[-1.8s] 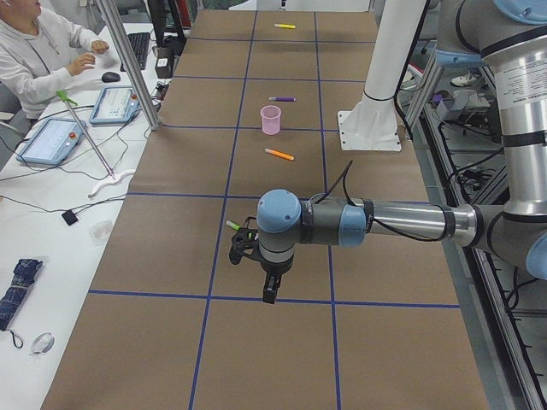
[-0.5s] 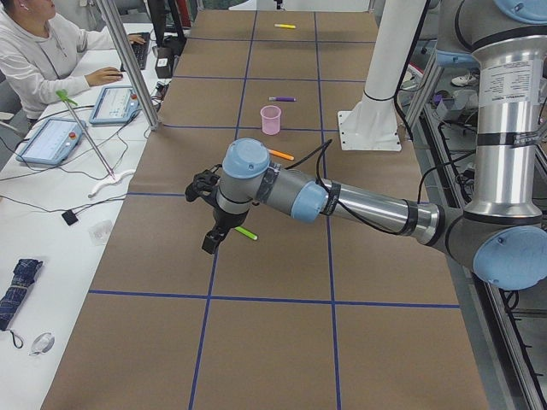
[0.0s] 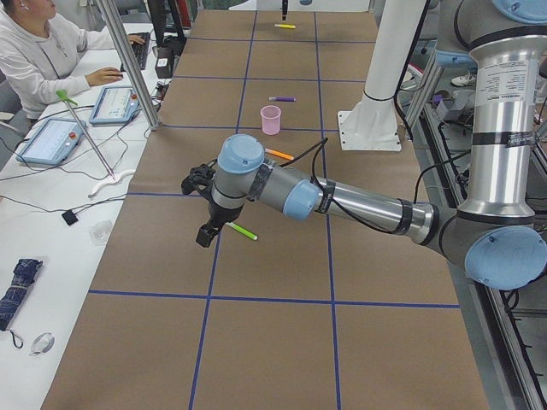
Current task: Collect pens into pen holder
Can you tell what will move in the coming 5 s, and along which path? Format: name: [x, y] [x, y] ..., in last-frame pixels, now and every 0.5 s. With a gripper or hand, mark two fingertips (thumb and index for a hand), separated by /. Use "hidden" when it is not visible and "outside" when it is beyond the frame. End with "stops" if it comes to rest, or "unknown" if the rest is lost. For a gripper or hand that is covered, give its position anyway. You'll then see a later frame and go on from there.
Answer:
yellow pen: [285, 26] [285, 26] [285, 26] [285, 26] [283, 25] [271, 23] [260, 21] [249, 22] [242, 40] [247, 68] [255, 86]
hand on the left: [113, 72]/[121, 72] [113, 72]/[121, 72] [113, 72]/[121, 72] [113, 72]/[121, 72] [113, 72]/[120, 72] [112, 72]/[120, 72] [112, 72]/[120, 72] [110, 71]/[118, 71] [97, 64]/[104, 64] [93, 63]/[100, 65] [93, 63]/[100, 66]
hand on the right: [135, 43]/[144, 41] [135, 43]/[144, 41] [135, 43]/[144, 42] [135, 43]/[144, 42] [135, 42]/[143, 41] [132, 40]/[139, 39] [129, 38]/[135, 36] [121, 38]/[125, 37] [73, 57]/[79, 64] [57, 48]/[54, 42] [50, 35]/[43, 25]
robot's left gripper: [206, 244]/[226, 222] [205, 242]/[226, 221] [205, 241]/[226, 220] [206, 240]/[227, 218] [208, 241]/[229, 219] [209, 241]/[230, 219] [208, 237]/[230, 216] [218, 217]/[241, 199] [221, 199]/[243, 182] [225, 195]/[245, 178] [226, 195]/[247, 179]
robot's right gripper: [283, 21]/[283, 14] [283, 24]/[283, 18] [282, 28]/[282, 23] [281, 29]/[281, 25] [281, 29]/[281, 26] [276, 27]/[276, 26] [257, 20]/[256, 18] [244, 21]/[243, 20] [237, 36]/[236, 36] [239, 67]/[238, 66] [256, 87]/[255, 85]

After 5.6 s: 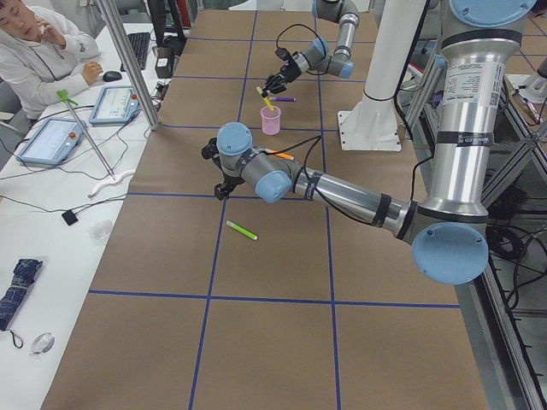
yellow pen: [265, 98] [267, 107] [270, 116] [271, 120] [271, 120] [271, 120] [271, 120] hidden hidden hidden hidden
hand on the right: [39, 24]/[35, 20] [40, 26]/[35, 21] [41, 27]/[36, 21] [41, 28]/[35, 20] [42, 28]/[36, 20] [45, 30]/[39, 23] [48, 32]/[42, 26] [54, 42]/[49, 41] [61, 54]/[56, 56] [68, 65]/[63, 70] [70, 66]/[65, 72]
robot's left gripper: [226, 196]/[247, 180] [226, 195]/[245, 177] [231, 209]/[245, 191] [226, 222]/[240, 206] [226, 225]/[234, 215] [231, 230]/[238, 222] [233, 231]/[238, 224] [231, 216]/[233, 213] [224, 166]/[227, 163] [244, 108]/[247, 106] [266, 82]/[270, 81]
robot's right gripper: [261, 96]/[260, 94] [258, 93]/[253, 88] [240, 74]/[241, 68] [236, 50]/[238, 42] [238, 33]/[238, 26] [242, 29]/[241, 21] [242, 28]/[242, 21] stops

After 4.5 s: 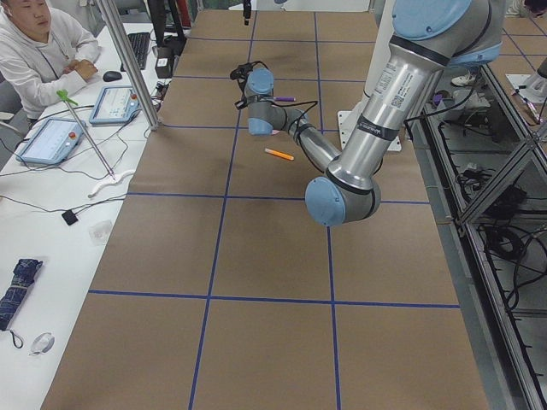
hand on the left: [86, 62]/[95, 67] [86, 63]/[95, 67] [86, 63]/[95, 67] [82, 60]/[91, 64] [65, 49]/[73, 52] [49, 37]/[56, 39] [27, 30]/[29, 28] [10, 28]/[7, 22] stops
robot's left gripper: [247, 104]/[250, 102] [267, 82]/[270, 80] [264, 86]/[268, 84] [262, 90]/[266, 88] [257, 93]/[271, 87] [248, 98]/[263, 87] [235, 109]/[249, 94] [231, 111]/[245, 96] stops
robot's right gripper: [246, 26]/[244, 18] [245, 25]/[244, 18] [245, 25]/[244, 18] [245, 25]/[244, 18] [245, 25]/[243, 17] [243, 27]/[244, 20] [247, 43]/[251, 37] [258, 68]/[263, 61] [265, 87]/[268, 79] [273, 94]/[274, 86] [279, 99]/[279, 92]

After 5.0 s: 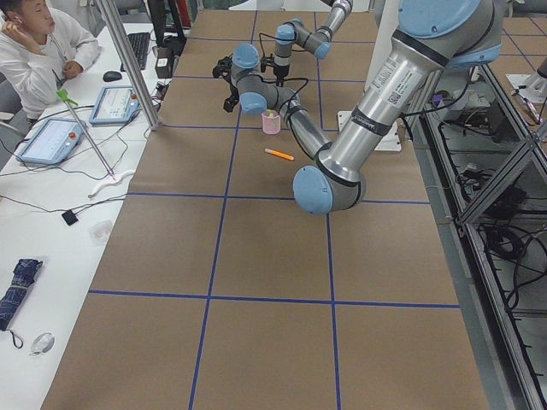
hand on the left: [11, 28]/[8, 22] [11, 28]/[8, 22] [14, 31]/[11, 24] [18, 33]/[15, 27] [21, 36]/[19, 29] stops
robot's left gripper: [230, 111]/[244, 96] [231, 112]/[245, 97] [232, 112]/[246, 98] [232, 113]/[246, 98] [232, 113]/[246, 99] [233, 114]/[247, 99] [234, 118]/[247, 103] [234, 121]/[248, 106] stops
robot's right gripper: [278, 98]/[279, 92] [281, 100]/[281, 95] [281, 100]/[281, 96] [281, 101]/[281, 97] [280, 100]/[280, 98] [267, 89]/[267, 87] [254, 83]/[254, 81] [261, 92]/[261, 90] [263, 101]/[263, 99] [265, 104]/[264, 101] [267, 105]/[264, 95]

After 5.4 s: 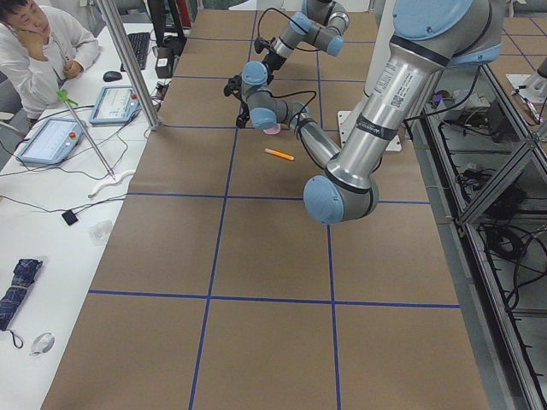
orange pen: [279, 155] [279, 155] [279, 155] [279, 155] [279, 155] [279, 155] [277, 146] [273, 135] [269, 123] hidden hidden
robot's left gripper: [243, 126]/[256, 111] [261, 135]/[271, 120] [276, 144]/[284, 130] [277, 148]/[285, 135] [271, 155]/[278, 143] [271, 155]/[275, 149] [272, 156]/[275, 152] [272, 155]/[274, 152] [263, 131]/[265, 128] [261, 94]/[264, 91] [256, 85]/[259, 83]
robot's right gripper: [256, 91]/[254, 81] [237, 58]/[240, 50] [227, 29]/[230, 22] [225, 18]/[227, 11] [229, 17]/[229, 10] stops

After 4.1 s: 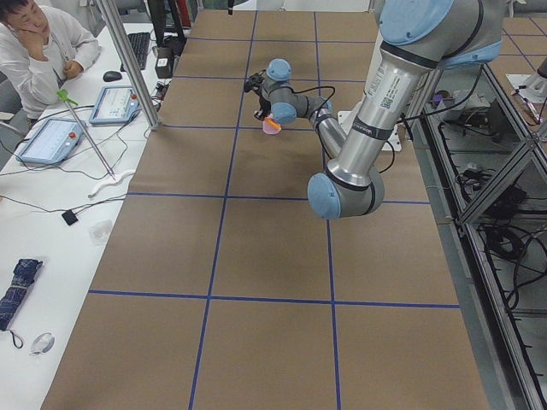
orange pen: [268, 120] hidden hidden hidden [268, 101] [271, 116] hidden hidden hidden [271, 118] [271, 118]
robot's left gripper: [262, 119]/[264, 117] [259, 88]/[262, 86] [256, 85]/[259, 83] [261, 87]/[264, 85] [263, 87]/[266, 85] [261, 88]/[267, 85] [257, 91]/[269, 83] [238, 105]/[253, 91] [209, 143]/[225, 131] [179, 188]/[201, 174] [196, 262]/[217, 241]
robot's right gripper: [230, 15]/[231, 8] [230, 15]/[230, 8] [230, 15]/[230, 8] [230, 15]/[230, 8] [230, 15]/[230, 8] [229, 15]/[230, 8] [228, 13]/[229, 6] [230, 4]/outside [249, 3]/outside [258, 5]/outside [259, 5]/outside

